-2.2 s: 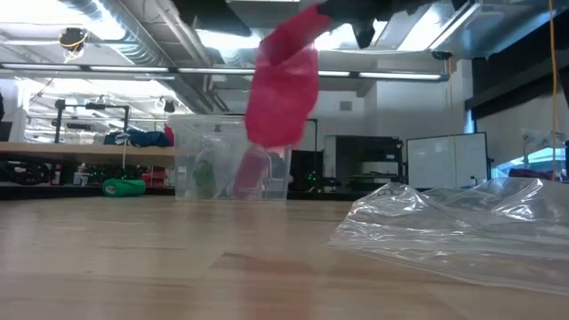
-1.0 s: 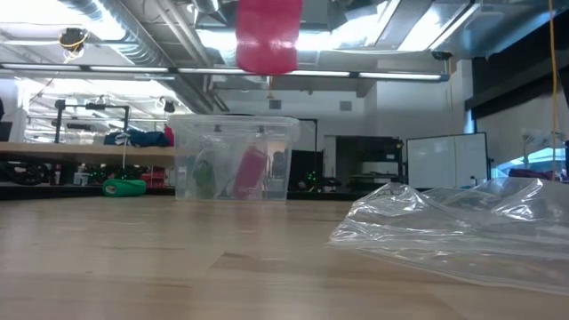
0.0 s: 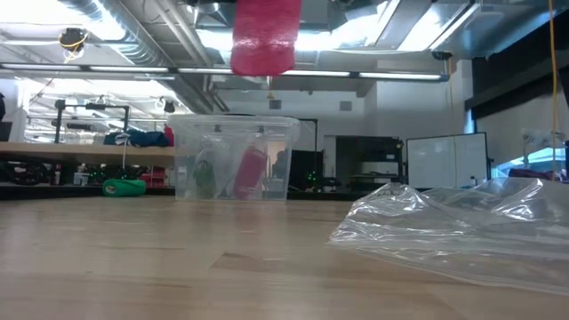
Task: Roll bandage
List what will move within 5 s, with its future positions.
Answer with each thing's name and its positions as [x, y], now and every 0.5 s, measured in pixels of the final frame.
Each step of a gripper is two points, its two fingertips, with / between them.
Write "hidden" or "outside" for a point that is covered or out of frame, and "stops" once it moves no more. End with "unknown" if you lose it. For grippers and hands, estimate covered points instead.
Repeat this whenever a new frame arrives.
red bandage: [265, 29] [269, 29] [269, 26] [260, 46] [255, 24] [258, 10] [274, 24] [282, 35] [277, 37] stops
robot's left gripper: outside outside [282, 2]/[282, 2] [276, 45]/[276, 45] [280, 5]/[281, 4] outside outside outside outside outside outside

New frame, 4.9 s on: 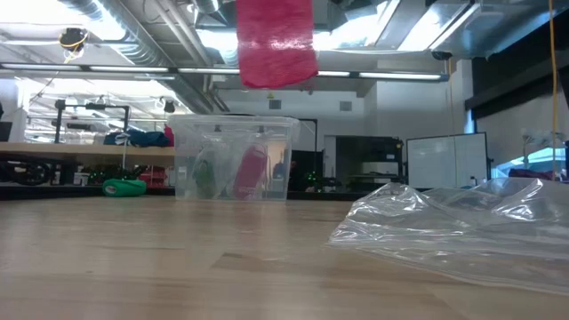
red bandage: [276, 36] [266, 28] [261, 29] [266, 27] [270, 28] [275, 20] hidden [286, 3] [284, 4] hidden [292, 26]
robot's right gripper: outside outside [299, 19]/[296, 33] [290, 33]/[290, 44] [276, 31]/[276, 33] [280, 22]/[280, 23] outside outside outside outside outside

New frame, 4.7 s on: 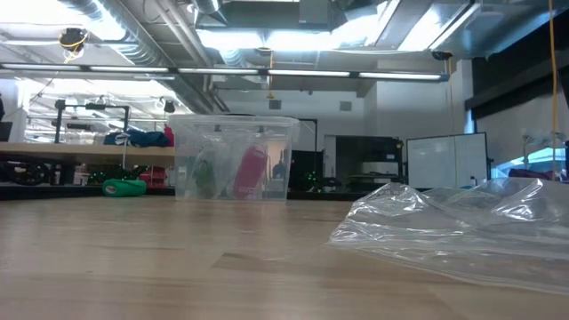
red bandage: hidden [292, 26] [303, 25] [280, 29] [276, 38] [278, 27] [274, 15] [264, 28] [262, 28] stops
robot's right gripper: outside [296, 42]/[296, 42] [328, 70]/[328, 70] [291, 71]/[291, 71] [280, 73]/[283, 80] [305, 58]/[305, 71] [311, 37]/[310, 52] [305, 12]/[305, 29] outside outside/[271, 5] [263, 13]/[266, 22]

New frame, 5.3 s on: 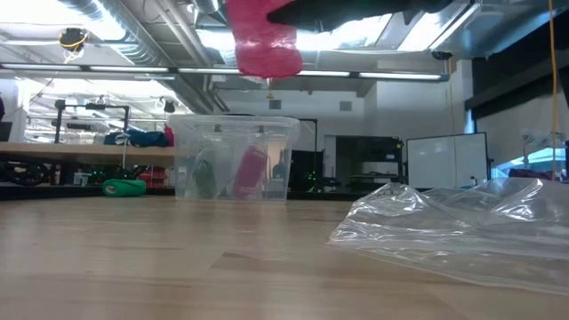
red bandage: [264, 30] [293, 32] [281, 28] [269, 24] [262, 28] stops
robot's right gripper: [269, 18]/[269, 18] [294, 23]/[294, 23] [288, 4]/[288, 4] [276, 1]/[276, 7] [295, 26]/[295, 36] [296, 43]/[296, 49] [275, 39]/[275, 50] [262, 35]/[263, 40] [269, 38]/[269, 39] [300, 41]/[300, 50] [279, 35]/[280, 45]

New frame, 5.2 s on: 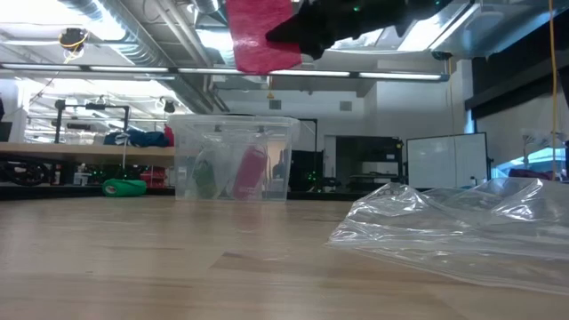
red bandage: [263, 28] [276, 25] [281, 10] [264, 6] [277, 15] [284, 12] [287, 5] [284, 14] [270, 66] [255, 103] [256, 81]
robot's left gripper: outside outside outside outside [254, 21]/[254, 21] outside outside outside [244, 57]/[244, 57] [235, 76]/[234, 76] [240, 25]/[240, 25]
robot's right gripper: [267, 37]/[268, 44] [282, 29]/[282, 29] outside outside outside outside outside/[274, 3] [272, 26]/[280, 41] [261, 51]/[273, 74] [274, 68]/[285, 89] [332, 56]/[332, 74]

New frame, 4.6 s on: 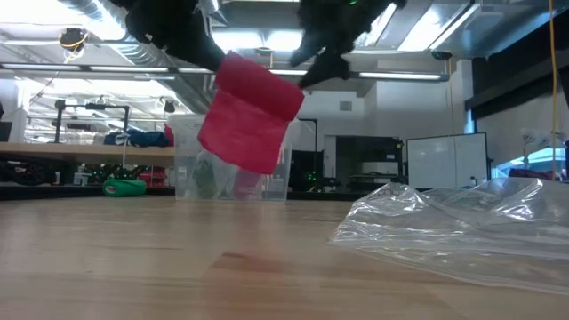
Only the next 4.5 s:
red bandage: [252, 108] [257, 74] [262, 39] [265, 24] [267, 22] [269, 21] [269, 19] [278, 15] [288, 10] [294, 7]
robot's left gripper: [236, 73]/[235, 73] [239, 13]/[239, 13] outside outside outside outside outside outside outside outside
robot's right gripper: [291, 65]/[299, 86] [332, 55]/[331, 72] [307, 17]/[306, 39] [293, 4]/[290, 27] [289, 1]/[288, 15] [288, 6]/[286, 18] outside/[280, 15] outside stops

